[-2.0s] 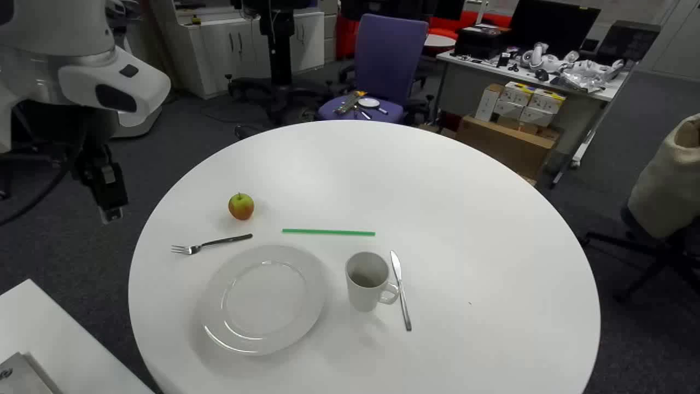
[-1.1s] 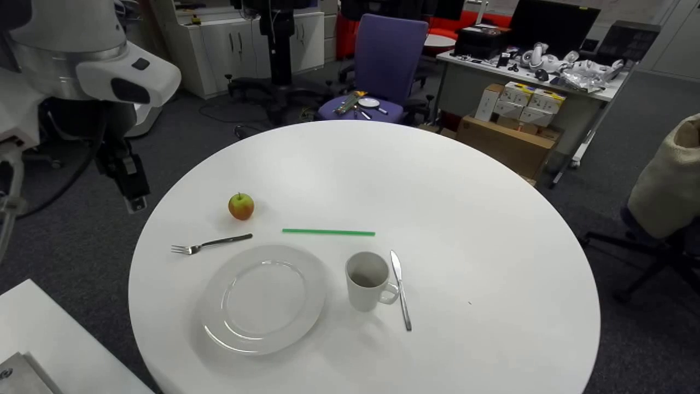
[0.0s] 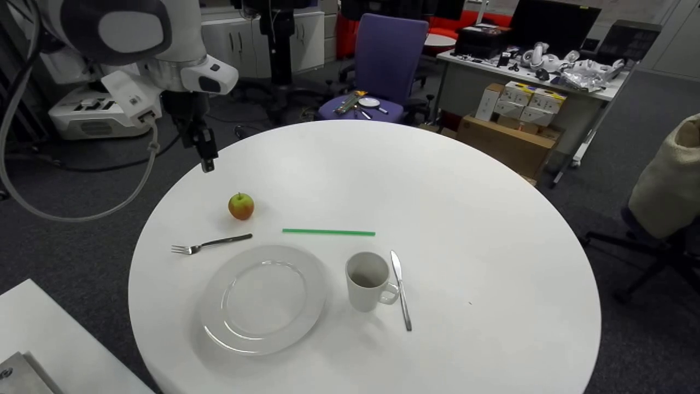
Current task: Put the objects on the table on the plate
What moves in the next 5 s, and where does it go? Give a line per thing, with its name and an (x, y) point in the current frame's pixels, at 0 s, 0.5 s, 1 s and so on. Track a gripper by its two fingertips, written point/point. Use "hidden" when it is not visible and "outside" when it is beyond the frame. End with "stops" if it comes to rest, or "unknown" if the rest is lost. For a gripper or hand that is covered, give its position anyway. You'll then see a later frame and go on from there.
gripper: (210, 170)/(191, 149) (229, 174)/(211, 154) (239, 180)/(220, 163) (239, 181)/(220, 164) (242, 185)/(223, 168) (245, 191)/(227, 176) (250, 193)/(231, 182) (256, 197)/(237, 187) (256, 199)/(237, 190) (255, 202)/(236, 192) (254, 207)/(236, 197)

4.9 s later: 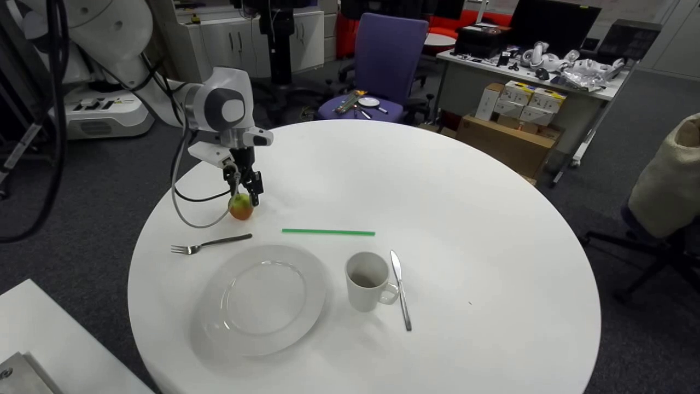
red-green apple: (241, 207) (241, 207) (241, 207) (241, 207) (241, 207) (241, 207) (240, 208) (235, 201) (229, 201) (222, 204) (216, 208)
gripper: (255, 206)/(236, 196) (254, 210)/(235, 200) (253, 213)/(235, 203) (253, 213)/(234, 203) (252, 214)/(234, 204) (250, 214)/(236, 206) (250, 215)/(235, 207) (245, 212)/(231, 204) (241, 201)/(226, 192) (235, 207)/(221, 197) (228, 218)/(213, 206)

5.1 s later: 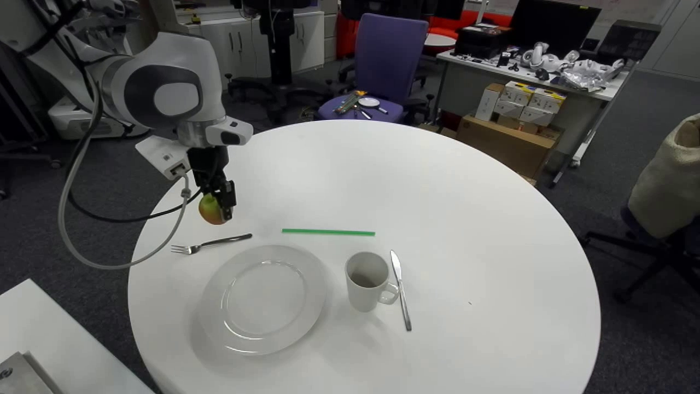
red-green apple: (214, 209) (226, 215) (235, 228) (243, 242) (251, 255) (254, 264) (256, 272) (258, 280) (257, 287) stops
gripper: (228, 219)/(213, 207) (239, 226)/(225, 210) (246, 244)/(234, 226) (250, 260)/(240, 242) (261, 268)/(251, 250) (265, 276)/(256, 257) (266, 286)/(258, 266) (265, 294)/(257, 274) (264, 301)/(256, 281) stops

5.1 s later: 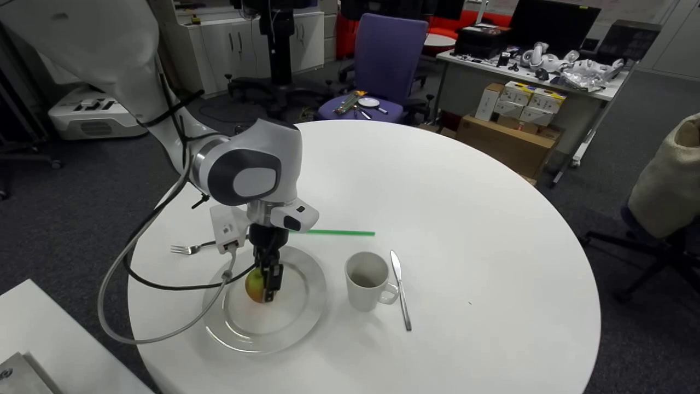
red-green apple: (261, 286) (263, 285) (262, 280) (261, 274) (253, 274) (235, 287) (235, 290) (241, 283) (235, 292) stops
gripper: (268, 300)/(261, 280) (270, 299)/(262, 279) (275, 299)/(266, 276) (279, 296)/(269, 270) (267, 246)/(254, 223) (250, 205)/(234, 186) (248, 210)/(235, 190) (232, 245)/(232, 222) (228, 270)/(237, 248) (236, 278)/(248, 258) (240, 266)/(254, 241)

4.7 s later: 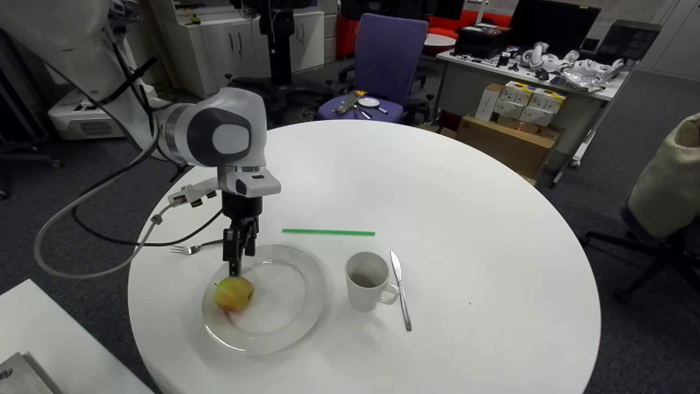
gripper: (237, 276)/(250, 256) (239, 263)/(252, 237) (235, 253)/(245, 225) (214, 247)/(224, 217) (193, 263)/(206, 231) (201, 286)/(216, 253) (217, 289)/(232, 258) (218, 292)/(232, 262) (214, 304)/(228, 274) (217, 304)/(232, 274) (219, 300)/(233, 272)

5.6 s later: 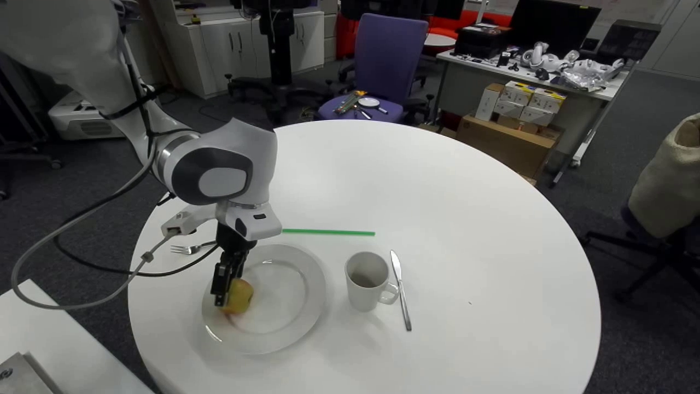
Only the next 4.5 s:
red-green apple: (234, 296) (237, 292) (238, 278) (238, 265) (239, 258) hidden hidden hidden hidden hidden
gripper: (222, 305)/(236, 277) (226, 303)/(237, 282) (225, 290)/(236, 267) (228, 279)/(238, 254) (227, 268)/(238, 242) (227, 263)/(240, 237) (232, 261)/(247, 234) (231, 261)/(247, 234) (233, 267)/(252, 242) (264, 252)/(288, 234)

